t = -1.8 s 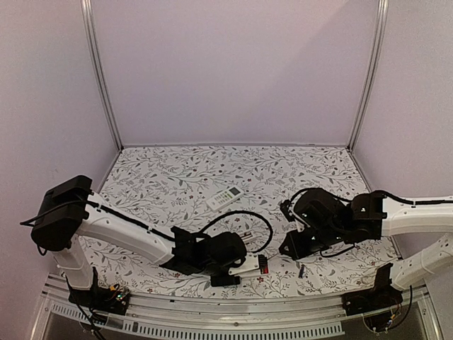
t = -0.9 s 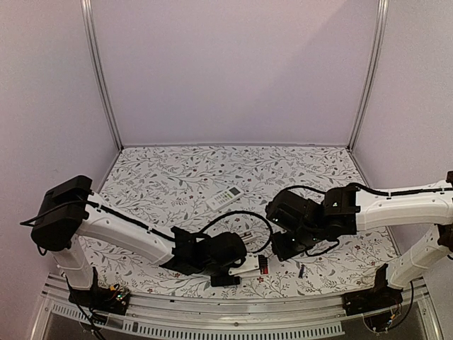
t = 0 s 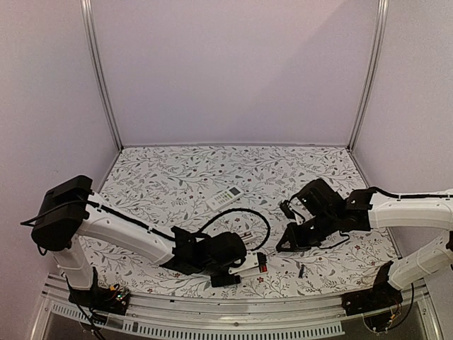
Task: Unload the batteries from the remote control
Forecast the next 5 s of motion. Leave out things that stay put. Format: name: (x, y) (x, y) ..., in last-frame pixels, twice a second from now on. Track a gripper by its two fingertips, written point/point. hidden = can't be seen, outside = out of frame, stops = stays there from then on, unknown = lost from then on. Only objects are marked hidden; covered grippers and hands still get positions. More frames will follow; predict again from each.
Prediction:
wide white remote control: (245, 269) (247, 270) (251, 270) (254, 270) (257, 270) stops
red battery: (264, 266) (267, 267) (271, 268) (275, 269) (278, 269) stops
red and black battery: (260, 266) (262, 267) (267, 268) (270, 269) (273, 270) stops
thin clear screwdriver: (277, 251) (282, 251) (288, 252) (292, 255) (291, 253) (292, 253) (292, 252) (291, 252) (290, 253) (290, 255) (293, 257)
robot's left gripper: (237, 263)/(240, 279) (238, 263)/(240, 279) (243, 263)/(244, 279) (246, 264)/(247, 280) (249, 266)/(250, 282) stops
robot's right gripper: (277, 250)/(279, 250) (283, 250)/(284, 250) (290, 250)/(291, 251) (293, 253)/(295, 253) (290, 252)/(292, 253) (295, 250)/(297, 250) (295, 250)/(297, 249) (293, 250)/(295, 250) (292, 251)/(294, 251) (291, 253)/(293, 253) (294, 256)/(296, 256)

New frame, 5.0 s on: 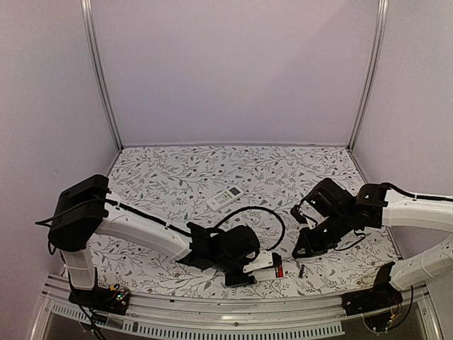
robot's right gripper: (294, 256)/(296, 256) (297, 257)/(299, 257) (291, 249)/(294, 248) (293, 253)/(295, 252) (293, 254)/(295, 254) (295, 259)/(297, 258) (301, 269)/(303, 268) (298, 254)/(300, 253) (291, 253)/(293, 252) (290, 252)/(292, 252) (288, 256)/(291, 256)

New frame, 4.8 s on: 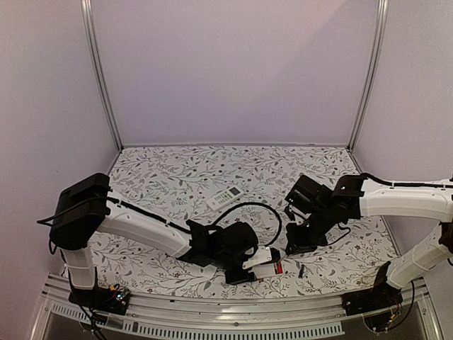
red battery: (280, 267) (278, 266) (277, 266) (277, 263) (276, 260) (272, 255) (271, 256) stops
red and black battery: (275, 268) (270, 271) (265, 274) (257, 286) (247, 302) (240, 314) stops
thin clear screwdriver: (288, 254) (290, 257) (292, 260) (296, 255) (302, 247) (306, 243) (289, 254) (285, 255) (283, 256) (282, 256) (286, 255)
robot's left gripper: (250, 264)/(252, 279) (248, 264)/(251, 279) (246, 264)/(249, 279) (250, 262)/(252, 277) (250, 261)/(252, 276) (244, 262)/(252, 275) (243, 270)/(257, 281) stops
robot's right gripper: (288, 253)/(290, 253) (289, 257)/(291, 258) (292, 259)/(293, 260) (295, 257)/(296, 258) (301, 241)/(303, 241) (308, 240)/(310, 240) (287, 252)/(290, 251) (284, 253)/(287, 253) (282, 253)/(285, 252) (282, 254)/(284, 253) (287, 252)/(289, 252)

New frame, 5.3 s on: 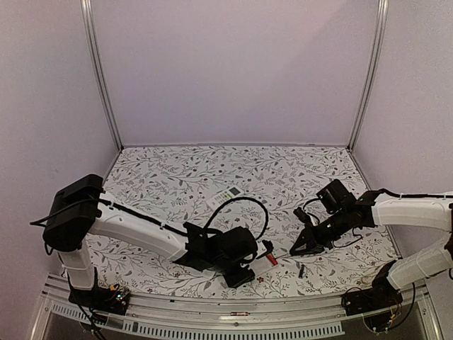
wide white remote control: (255, 266) (248, 253) stops
red battery: (271, 259) (266, 247) (265, 243) (265, 244) (265, 244) (265, 244) (264, 245) (261, 247) (261, 248) (265, 246) (265, 246)
thin clear screwdriver: (289, 254) (288, 254) (291, 240) (286, 242) (283, 240) (281, 240) (279, 242) (278, 247) (279, 244) (283, 230) (284, 236)
robot's left gripper: (242, 265)/(249, 278) (235, 247)/(241, 261) stops
robot's right gripper: (291, 253)/(293, 254) (292, 252)/(293, 253) (294, 237)/(296, 237) (289, 240)/(291, 239) (284, 237)/(286, 237) (283, 238)/(285, 238) (280, 241)/(282, 241) (280, 247)/(282, 247) (281, 244)/(283, 245) (287, 227)/(288, 227) (287, 234)/(288, 234)

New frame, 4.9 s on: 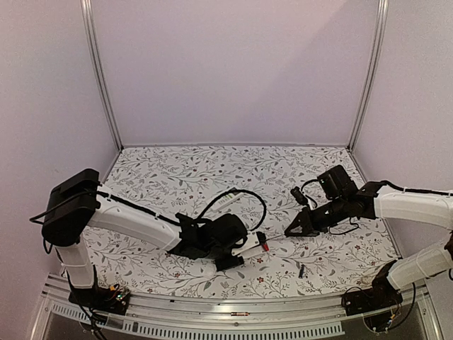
wide white remote control: (246, 251) (246, 251) (246, 251) (246, 251) (246, 251) (246, 252) (246, 260) (244, 268) stops
red battery: (265, 246) (265, 246) (264, 246) hidden hidden (271, 266) (270, 269) stops
thin clear screwdriver: (284, 235) (281, 238) (277, 237) (274, 233) (273, 224) (279, 229) (287, 231) (290, 235) (286, 244) (290, 256) (290, 256)
robot's left gripper: (235, 247)/(240, 262) (235, 247)/(240, 262) (235, 247)/(239, 263) (234, 246)/(238, 262) (234, 246)/(239, 262) (234, 246)/(239, 262) (234, 262)/(239, 277) (226, 261)/(235, 282) (214, 200)/(233, 212) (208, 189)/(228, 201) (207, 191)/(225, 204)
robot's right gripper: (287, 233)/(288, 234) (284, 237)/(285, 237) (276, 235)/(278, 235) (277, 232)/(278, 233) (276, 222)/(277, 222) (286, 230)/(287, 230) (292, 229)/(293, 229) (294, 234)/(296, 234) (288, 242)/(294, 242) (285, 237)/(300, 236) (286, 232)/(302, 230)

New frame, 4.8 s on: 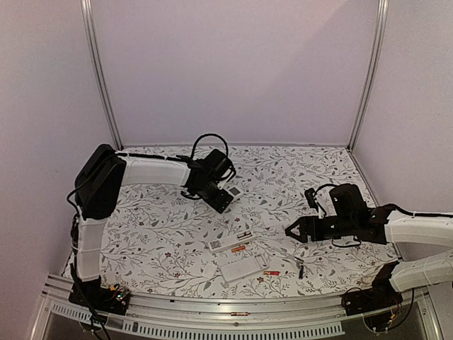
white remote with display and green buttons: (225, 198) (225, 198) (224, 195) (237, 181) (250, 182) (253, 197) (255, 213) (252, 215) (248, 216) (249, 221) (251, 227)
robot's left gripper: (207, 192)/(225, 206) (211, 198)/(225, 208) (211, 202)/(222, 209) (228, 180)/(235, 186) (241, 187)/(241, 195) (240, 181)/(242, 196) (232, 160)/(240, 170) (241, 185)/(247, 189) (245, 197)/(251, 200) (245, 205)/(249, 207) (248, 208)/(248, 208)
robot's right gripper: (286, 232)/(302, 231) (286, 231)/(302, 230) (284, 224)/(299, 224) (270, 177)/(279, 179) (252, 164)/(257, 162) (251, 165)/(255, 162) (245, 204)/(255, 195) (238, 208)/(251, 197) (237, 211)/(249, 200) (238, 218)/(250, 207) (238, 221)/(250, 212)

